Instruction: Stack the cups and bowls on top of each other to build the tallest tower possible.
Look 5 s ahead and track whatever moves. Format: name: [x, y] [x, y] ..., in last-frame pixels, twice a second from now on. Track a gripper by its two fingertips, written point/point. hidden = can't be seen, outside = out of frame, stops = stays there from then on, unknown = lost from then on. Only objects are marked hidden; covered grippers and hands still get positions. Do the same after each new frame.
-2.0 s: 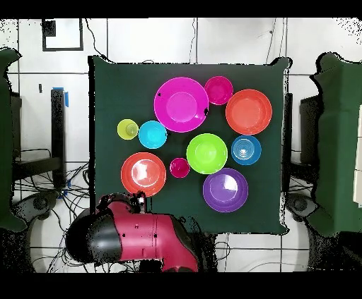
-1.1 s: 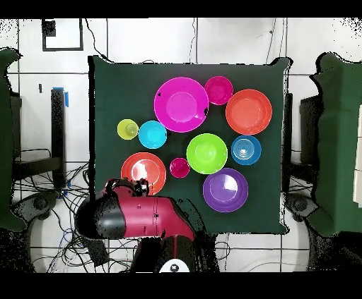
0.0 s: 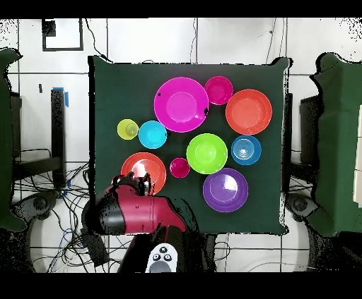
gripper: [135, 172]/[146, 173] [137, 174]/[149, 175] [140, 174]/[151, 175] [140, 174]/[151, 175] [140, 173]/[151, 174] [135, 167]/[146, 168] [135, 165]/[146, 167] [133, 162]/[145, 164] [130, 154]/[141, 158] [133, 145]/[144, 148] [134, 138]/[145, 141]

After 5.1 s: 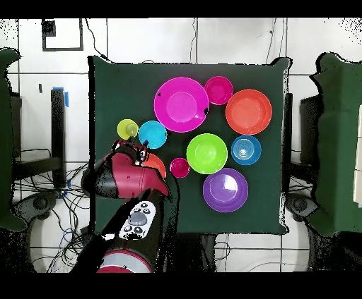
gripper: [134, 137]/[145, 140] [133, 130]/[144, 133] [134, 130]/[145, 133] [139, 131]/[149, 134] [145, 127]/[155, 131] [146, 125]/[156, 130] [145, 125]/[155, 131] [144, 128]/[154, 133] [144, 130]/[154, 135] [145, 127]/[154, 132] [144, 121]/[153, 127]

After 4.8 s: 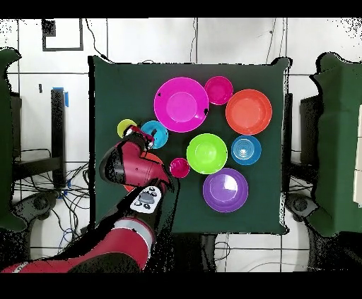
gripper: [144, 122]/[153, 128] [144, 120]/[153, 126] [143, 123]/[152, 129] [143, 123]/[151, 129] [143, 123]/[151, 129] [145, 120]/[154, 127] [145, 113]/[154, 120] [150, 107]/[159, 115] [152, 100]/[161, 107] [147, 90]/[156, 98] [141, 82]/[150, 90]

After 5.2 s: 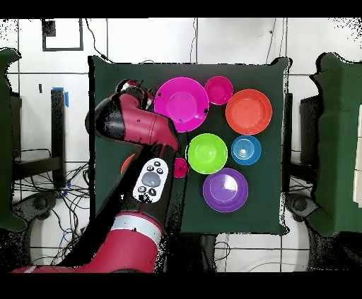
gripper: [140, 79]/[151, 87] [143, 81]/[153, 88] [146, 86]/[155, 92] [146, 88]/[156, 94] [148, 89]/[158, 95] [150, 90]/[160, 95] [154, 86]/[164, 92] [154, 87]/[164, 92] [154, 87]/[164, 93] [154, 88]/[164, 94] [154, 92]/[164, 97]

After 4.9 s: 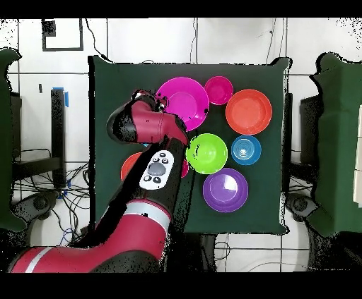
gripper: [154, 90]/[164, 95] [156, 97]/[165, 102] [154, 94]/[164, 99] [155, 92]/[164, 97] [160, 91]/[161, 92] [161, 92]/[161, 92] [158, 91]/[165, 95] stops

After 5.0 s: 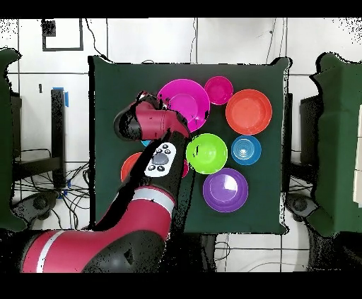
gripper: [157, 92]/[166, 97] [155, 91]/[165, 95] [156, 96]/[165, 100] [156, 97]/[166, 100] [156, 97]/[166, 101] [161, 99]/[163, 99] [162, 99]/[163, 99] [162, 99]/[163, 99] [162, 98]/[162, 98] [161, 95]/[161, 95] [157, 91]/[157, 91]

